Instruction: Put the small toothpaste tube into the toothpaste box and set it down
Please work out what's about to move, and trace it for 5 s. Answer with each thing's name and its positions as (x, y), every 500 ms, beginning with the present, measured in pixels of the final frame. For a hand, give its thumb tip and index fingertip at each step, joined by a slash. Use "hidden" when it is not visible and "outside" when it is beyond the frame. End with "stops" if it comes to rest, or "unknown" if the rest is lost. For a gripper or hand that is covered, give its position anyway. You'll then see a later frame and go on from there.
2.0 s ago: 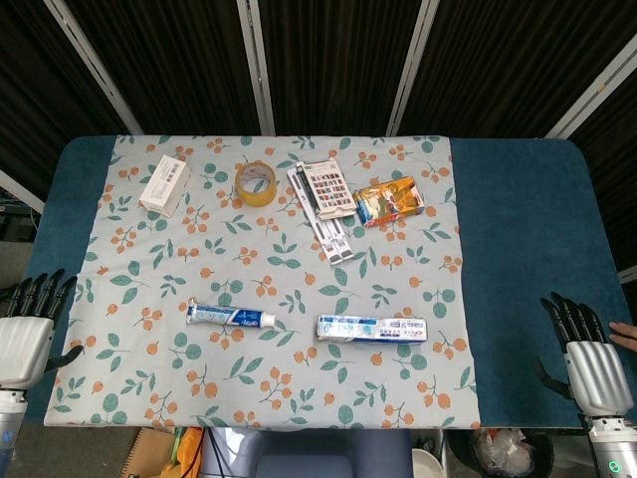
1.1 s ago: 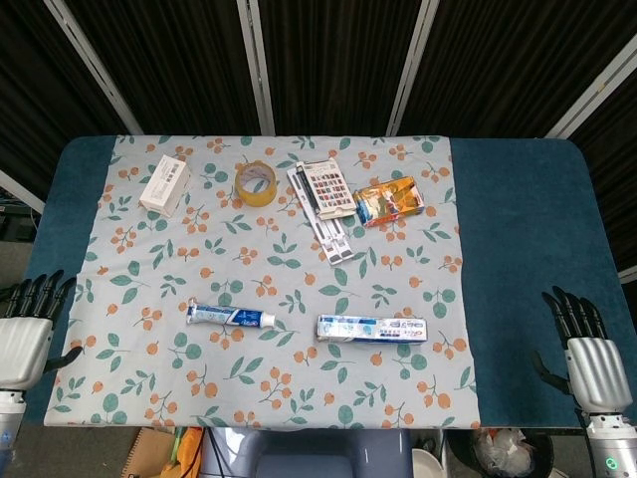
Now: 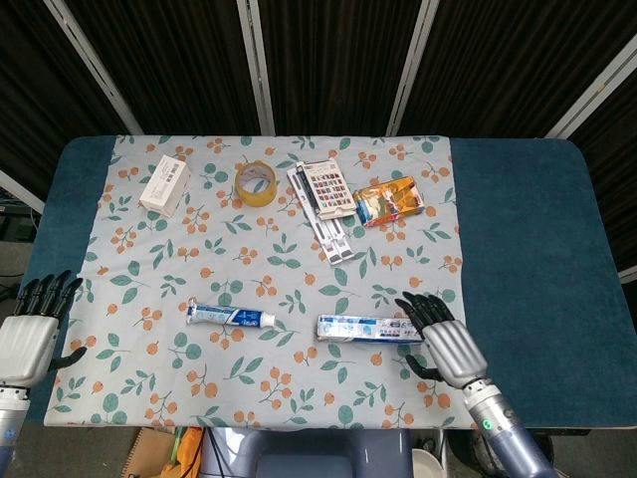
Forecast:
small toothpaste tube: (230, 316) (230, 316) (230, 316) (230, 316) (230, 316) (230, 316) (230, 316) (230, 315) (232, 315) (233, 282) (245, 259)
blue and white toothpaste box: (371, 329) (371, 329) (371, 328) (375, 326) (388, 327) (405, 319) (411, 314) (413, 314) (415, 314) (413, 316) (405, 325)
left robot hand: (87, 349)/(83, 279) (86, 349)/(81, 278) (86, 349)/(81, 278) (86, 348)/(82, 278) (90, 343)/(85, 272) (147, 324)/(159, 280) (198, 326)/(213, 289) (212, 325)/(228, 291) (213, 322)/(230, 297) (207, 291)/(226, 261) (209, 263)/(235, 233)
right robot hand: (407, 356)/(395, 300) (380, 352)/(369, 299) (378, 349)/(369, 303) (385, 342)/(381, 311) (399, 345)/(397, 313) (416, 339)/(416, 306) (421, 334)/(422, 301) (422, 334)/(424, 299) (424, 334)/(425, 299) (422, 336)/(423, 301) (416, 344)/(417, 310)

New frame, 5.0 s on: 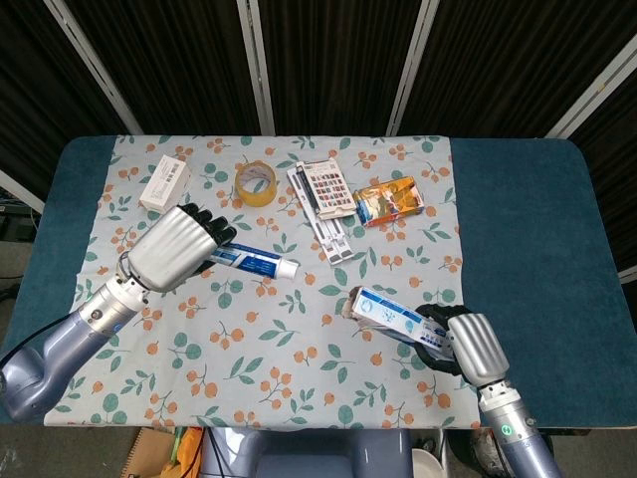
small toothpaste tube: (245, 259) (273, 283) (302, 285) (316, 283) (342, 295) (365, 291) (381, 278) (404, 248) (442, 218) (497, 184) hidden
blue and white toothpaste box: (405, 325) (402, 325) (404, 324) (400, 327) (402, 325) (410, 323) (413, 317) (423, 295) (452, 269) (497, 240) (591, 221)
left robot hand: (209, 263)/(235, 233) (239, 283)/(270, 257) (271, 281)/(303, 260) (286, 278)/(316, 256) (320, 290)/(348, 274) (358, 303)/(390, 293) (384, 312)/(424, 276) (352, 306)/(398, 259) (255, 302)/(292, 243) (138, 289)/(144, 237) (89, 325)/(83, 271)
right robot hand: (416, 344)/(417, 310) (413, 345)/(414, 310) (414, 344)/(415, 309) (410, 348)/(412, 313) (412, 346)/(412, 312) (413, 343)/(419, 306) (412, 337)/(422, 299) (427, 319)/(441, 285) (452, 297)/(471, 265) (489, 271)/(518, 241) (586, 253)/(622, 239)

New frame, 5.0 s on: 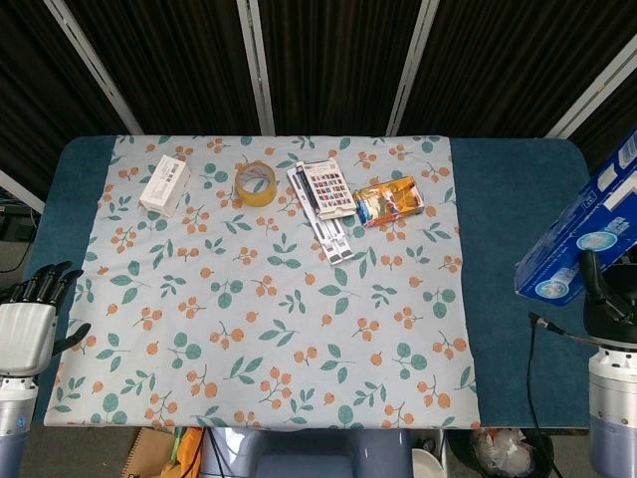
small toothpaste tube: hidden (604, 167) hidden hidden hidden (567, 229) (541, 242) hidden hidden hidden hidden
blue and white toothpaste box: (591, 221) (570, 216) (590, 228) (585, 237) (572, 236) (534, 247) (508, 255) (503, 255) (469, 282) (446, 320) (425, 334)
right robot hand: (586, 253)/(622, 239) (556, 257)/(603, 229) (585, 254)/(622, 237) (580, 254)/(617, 239) (566, 255)/(607, 239) (512, 267)/(557, 251) (485, 277)/(528, 259) (485, 276)/(524, 259) (462, 301)/(487, 270) (446, 340)/(453, 303) (434, 362)/(431, 312)

